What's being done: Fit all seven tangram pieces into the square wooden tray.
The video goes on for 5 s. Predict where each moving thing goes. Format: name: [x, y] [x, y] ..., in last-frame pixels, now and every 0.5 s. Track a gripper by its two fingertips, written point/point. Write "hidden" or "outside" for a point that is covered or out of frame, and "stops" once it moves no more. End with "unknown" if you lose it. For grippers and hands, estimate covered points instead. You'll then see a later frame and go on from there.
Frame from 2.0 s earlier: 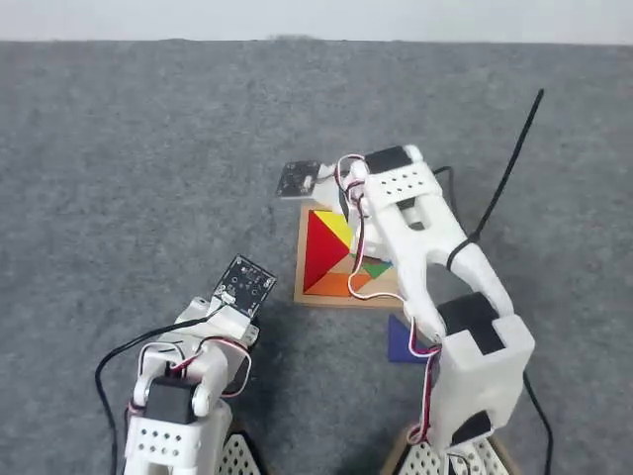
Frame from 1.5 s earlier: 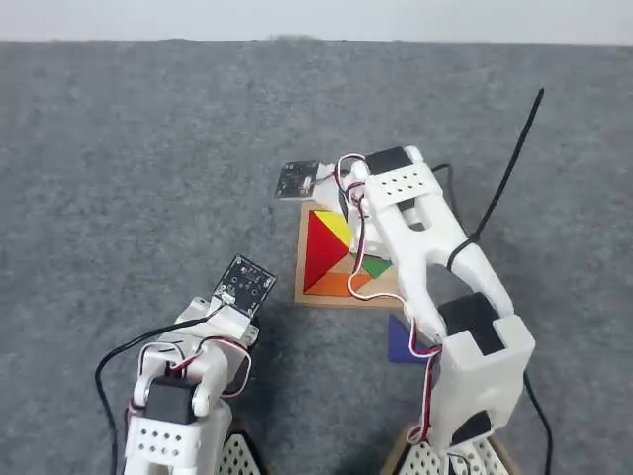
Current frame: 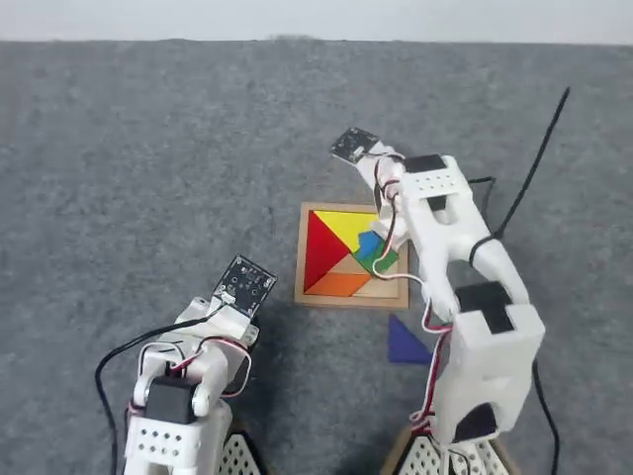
small light blue triangle: [369, 242] [371, 237] hidden hidden [388, 235] [391, 235] [391, 235] hidden [391, 235] stops
right gripper: [389, 236]/[397, 227] [367, 230]/[374, 222] [348, 248]/[355, 240] [366, 240]/[373, 232] [377, 231]/[384, 223] [384, 224]/[391, 217] [390, 240]/[397, 233] [400, 318]/[409, 309] [388, 344]/[401, 330] [387, 350]/[398, 338] [387, 356]/[396, 345]

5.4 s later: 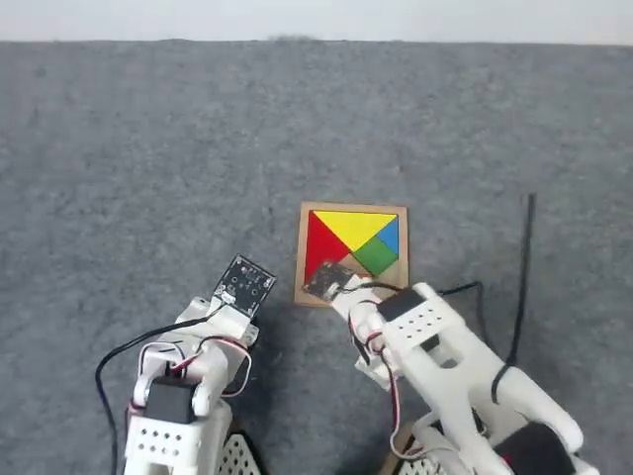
purple triangle: hidden [393, 324] [403, 295] [394, 283] [378, 283] [369, 283] [369, 283] [368, 284] [370, 280] [376, 282] [382, 284]
right gripper: [387, 360]/[394, 351] [396, 332]/[403, 323] [409, 302]/[414, 292] [405, 287]/[406, 276] [389, 285]/[388, 274] [380, 283]/[379, 271] [381, 282]/[379, 268] [378, 266]/[376, 249] [374, 245]/[377, 230] [371, 256]/[375, 243] [368, 267]/[373, 256]

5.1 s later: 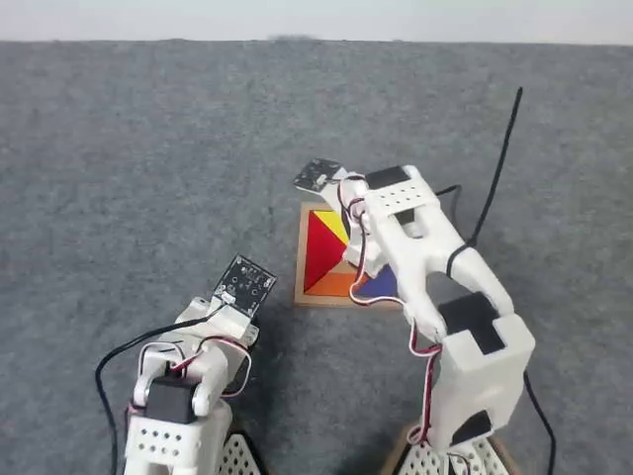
right gripper: [367, 269]/[373, 258] [376, 278]/[383, 268] [382, 283]/[389, 274] [384, 285]/[391, 276] [404, 293]/[413, 287] [463, 315]/[473, 312] [498, 327]/[508, 327] stops

